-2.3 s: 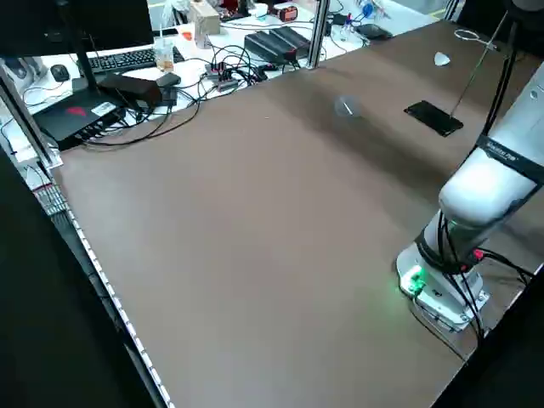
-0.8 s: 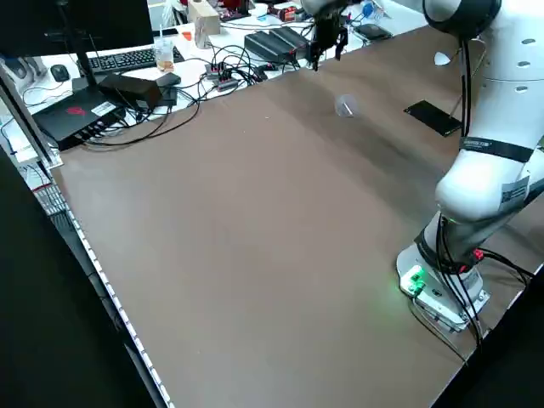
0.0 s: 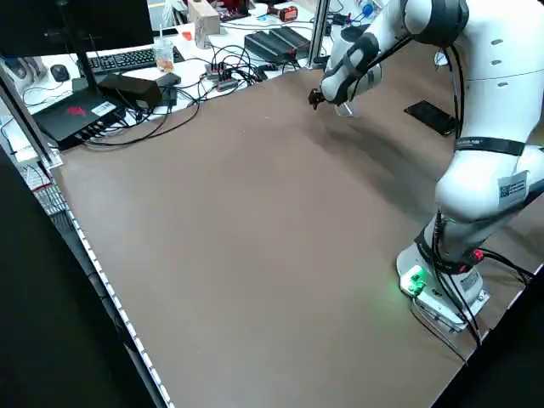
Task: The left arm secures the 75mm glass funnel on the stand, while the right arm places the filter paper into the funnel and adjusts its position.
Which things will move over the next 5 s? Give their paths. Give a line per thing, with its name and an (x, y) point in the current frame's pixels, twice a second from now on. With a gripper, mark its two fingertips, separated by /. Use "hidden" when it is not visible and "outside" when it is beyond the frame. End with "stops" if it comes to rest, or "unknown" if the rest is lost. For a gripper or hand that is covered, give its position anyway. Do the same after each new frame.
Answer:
black robot gripper: (315, 108)/(337, 99) (320, 106)/(340, 97) (324, 105)/(343, 96) (323, 106)/(344, 97) (322, 107)/(345, 98) (332, 104)/(351, 99) (342, 102)/(357, 100) (344, 100)/(359, 100) (344, 99)/(361, 100) stops

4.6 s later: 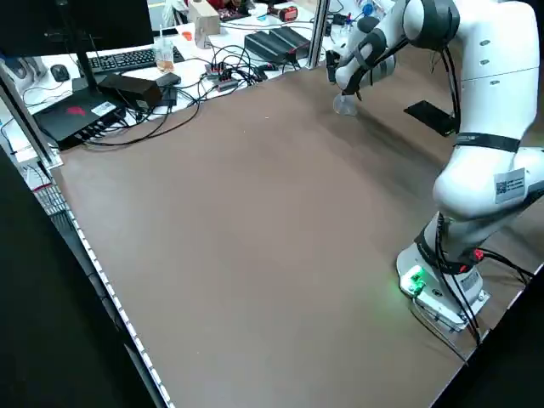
clear glass funnel: (345, 105) (345, 104) (345, 103) (345, 102) (356, 88) (368, 73) (384, 60) (405, 47) (421, 31) (430, 17) (433, 14)
black robot gripper: (343, 95)/(360, 99) (343, 95)/(360, 100) (343, 94)/(360, 100) (343, 94)/(360, 99) (352, 79)/(365, 82) (362, 64)/(369, 62) (376, 51)/(381, 47) (394, 39)/(398, 35) (408, 25)/(412, 21) (417, 11)/(422, 8) (423, 4)/(428, 1)

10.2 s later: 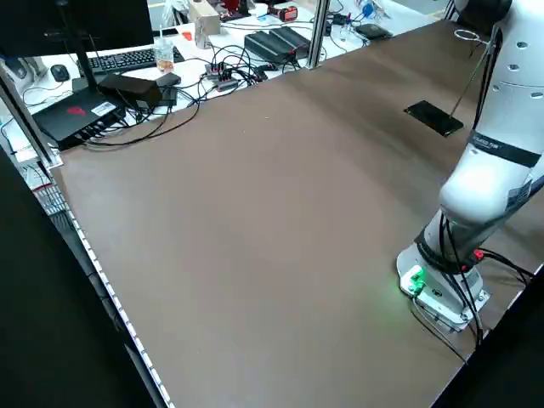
clear glass funnel: hidden hidden (472, 9) (470, 13) (473, 17) (473, 22) (472, 27) (471, 31) (469, 34) (468, 37) (467, 40)
black robot gripper: outside outside outside outside outside (464, 14)/(475, 13) (463, 16)/(475, 15) (462, 21)/(473, 19) (461, 25)/(472, 24) (460, 28)/(471, 27) (460, 31)/(470, 31)

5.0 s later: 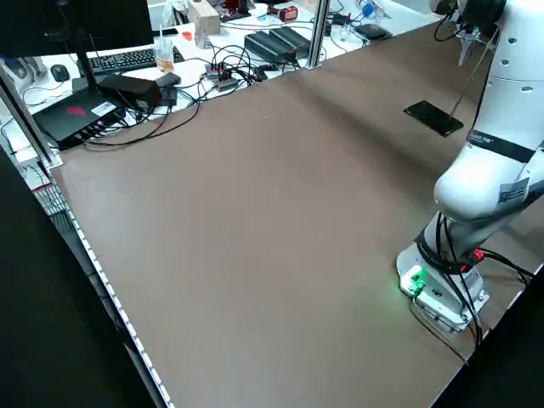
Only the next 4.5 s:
black robot gripper: (460, 31)/(470, 31) (457, 36)/(471, 31) (454, 41)/(472, 32) (448, 39)/(470, 30) (436, 25)/(460, 24) (422, 14)/(449, 20) (401, 23)/(429, 25) (380, 31)/(408, 30) (359, 36)/(388, 33) (337, 36)/(367, 33)

